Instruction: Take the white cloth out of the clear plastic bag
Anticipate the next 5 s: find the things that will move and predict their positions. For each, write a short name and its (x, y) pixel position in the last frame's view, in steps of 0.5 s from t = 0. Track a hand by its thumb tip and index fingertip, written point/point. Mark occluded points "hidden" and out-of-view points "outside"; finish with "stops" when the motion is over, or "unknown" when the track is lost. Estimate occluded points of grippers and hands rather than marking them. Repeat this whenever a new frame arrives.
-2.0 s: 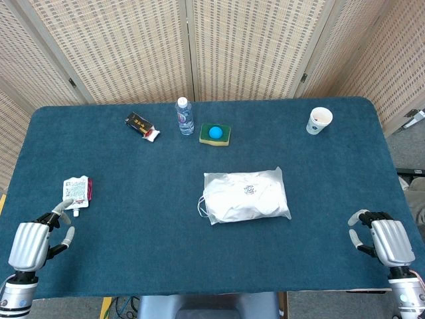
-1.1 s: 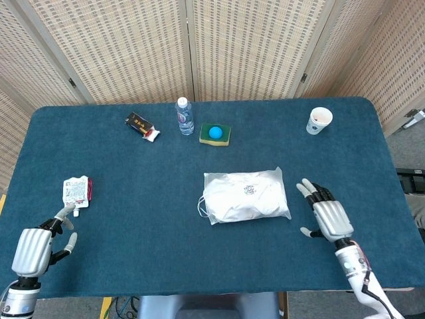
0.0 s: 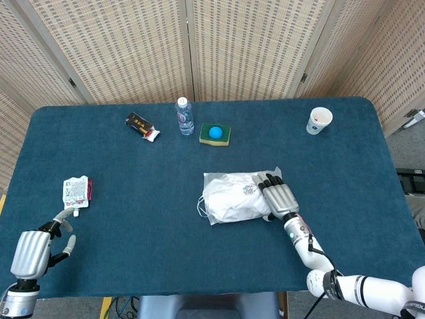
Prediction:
white cloth: (242, 197) (239, 197) (239, 190) (240, 175) (234, 175) (226, 179) (221, 179) (219, 178) (216, 181) (216, 182) (214, 183)
clear plastic bag: (244, 196) (242, 196) (243, 190) (244, 175) (239, 175) (234, 179) (229, 179) (227, 178) (224, 181) (224, 182) (222, 183)
left hand: (74, 237)/(73, 209) (74, 237)/(74, 211) (75, 233)/(77, 209) (92, 216)/(92, 190) (132, 205)/(132, 172) (155, 202)/(157, 169) (168, 203)/(174, 169) (177, 209)/(181, 173) (177, 215)/(182, 175) (178, 213)/(184, 177) (181, 214)/(187, 182)
right hand: (265, 217)/(254, 177) (263, 214)/(253, 187) (264, 207)/(255, 182) (270, 193)/(261, 167) (267, 194)/(256, 167) (260, 196)/(250, 169) (255, 195)/(244, 167) (253, 194)/(242, 166) (250, 195)/(239, 168) (250, 196)/(239, 169) (248, 197)/(236, 171)

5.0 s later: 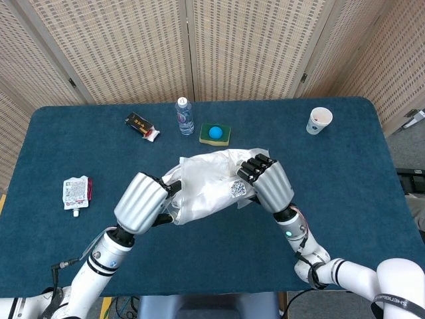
white cloth: (214, 183) (214, 183) (217, 182) (224, 186) (227, 197) (229, 214) (230, 218) (228, 219) (225, 223) stops
clear plastic bag: (222, 183) (224, 183) (239, 181) (247, 185) (238, 195) (232, 215) (231, 219) (232, 218) (234, 222) stops
left hand: (181, 214)/(187, 182) (179, 210)/(186, 188) (167, 206)/(175, 189) (174, 211)/(180, 197) (192, 226)/(199, 211) (201, 237)/(210, 223) (199, 238)/(209, 224) (195, 234)/(204, 221) stops
right hand: (248, 197)/(236, 171) (250, 197)/(238, 171) (263, 197)/(252, 171) (271, 200)/(259, 174) (266, 206)/(254, 178) (265, 210)/(245, 172) (267, 212)/(245, 171) (274, 218)/(255, 180) (284, 225)/(271, 198) (286, 219)/(276, 197) (278, 209)/(266, 190)

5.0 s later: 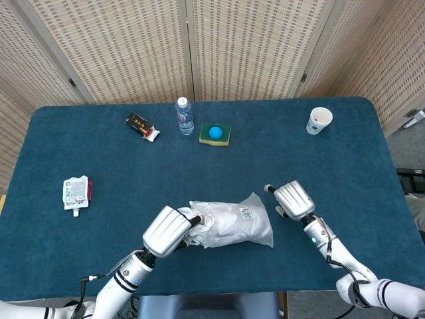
white cloth: (225, 223) (224, 223) (224, 224) (224, 223) (222, 221) (218, 212) (208, 205) (201, 206) (202, 208) stops
clear plastic bag: (234, 222) (234, 223) (234, 223) (234, 223) (234, 221) (240, 213) (258, 205) (280, 200) (294, 195) (297, 190) (288, 191)
left hand: (196, 235)/(203, 221) (195, 235)/(202, 222) (195, 235)/(203, 223) (195, 235)/(202, 223) (192, 235)/(200, 223) (176, 224)/(183, 211) (164, 214)/(169, 200) (158, 210)/(163, 195) (155, 209)/(160, 194) (154, 207)/(160, 190) (157, 205)/(164, 183)
right hand: (277, 209)/(266, 189) (266, 205)/(254, 191) (258, 207)/(250, 197) (255, 206)/(249, 200) (256, 205)/(250, 199) (268, 201)/(264, 195) (291, 192)/(286, 186) (313, 183)/(308, 176) (328, 175)/(325, 169) (333, 173)/(330, 162) (325, 176)/(320, 156)

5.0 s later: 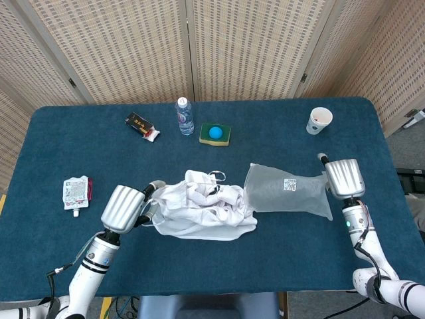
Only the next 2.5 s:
left hand: (157, 205)/(164, 183) (152, 213)/(157, 167) (149, 213)/(155, 172) (136, 206)/(139, 168) (104, 204)/(104, 164) (70, 215)/(68, 176)
right hand: (325, 176)/(320, 156) (325, 189)/(316, 143) (329, 198)/(321, 154) (325, 190)/(319, 144) (335, 195)/(332, 145) (352, 208)/(353, 158)

